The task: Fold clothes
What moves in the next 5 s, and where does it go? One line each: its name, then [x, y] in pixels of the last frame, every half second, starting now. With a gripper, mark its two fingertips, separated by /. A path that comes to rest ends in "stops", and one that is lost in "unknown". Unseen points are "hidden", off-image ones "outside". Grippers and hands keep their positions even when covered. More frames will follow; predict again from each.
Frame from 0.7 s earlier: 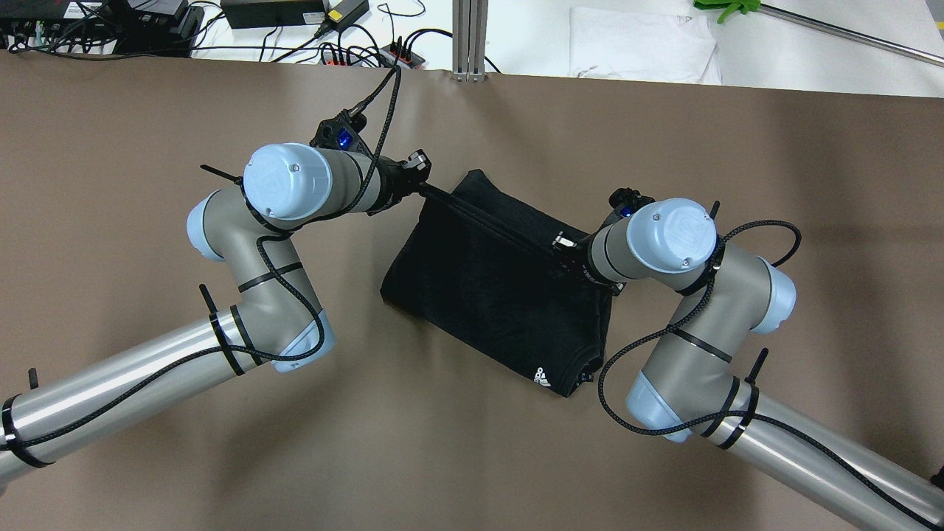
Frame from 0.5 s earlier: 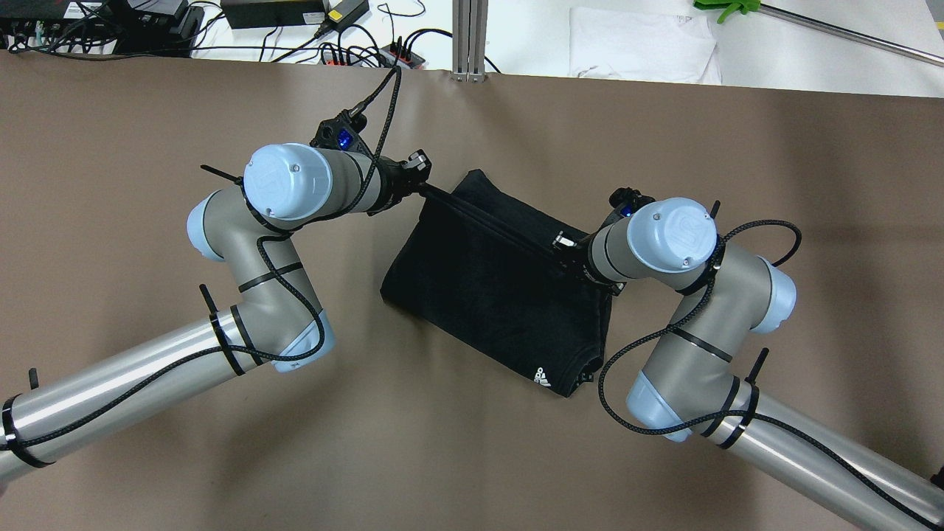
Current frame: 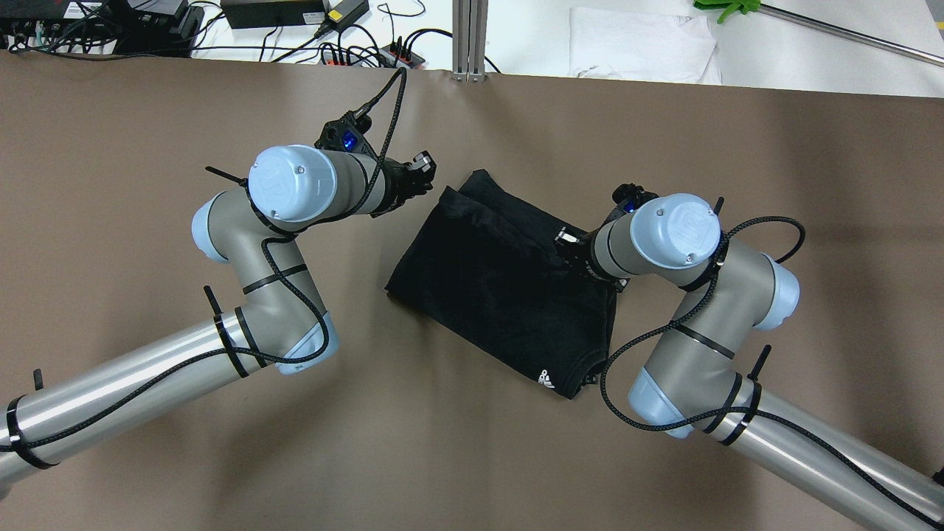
robot's left gripper: [423, 193]/[440, 179] [402, 188]/[441, 155] [346, 175]/[386, 144] [324, 180]/[364, 152] [328, 179]/[369, 151] [331, 178]/[372, 149] [331, 176]/[372, 147] [331, 176]/[372, 147] [333, 178]/[374, 149] [336, 178]/[377, 148] [330, 166]/[371, 137]
robot's right gripper: [566, 254]/[584, 269] [547, 240]/[587, 273] [512, 239]/[557, 262] [506, 231]/[551, 244] [561, 212]/[607, 218] [586, 188]/[633, 192] [537, 202]/[582, 209] [535, 236]/[581, 245] [563, 246]/[609, 255] [589, 220]/[636, 228] [632, 181]/[681, 187]

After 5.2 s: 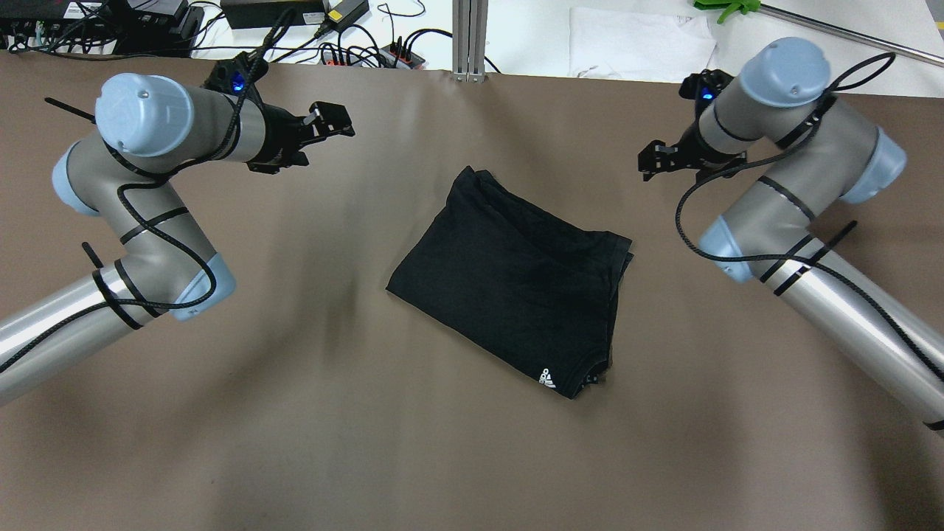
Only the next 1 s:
robot's left gripper: [300, 156]/[342, 130] [125, 129]/[175, 123] outside
robot's right gripper: [688, 172]/[737, 169] [843, 171]/[895, 155] outside

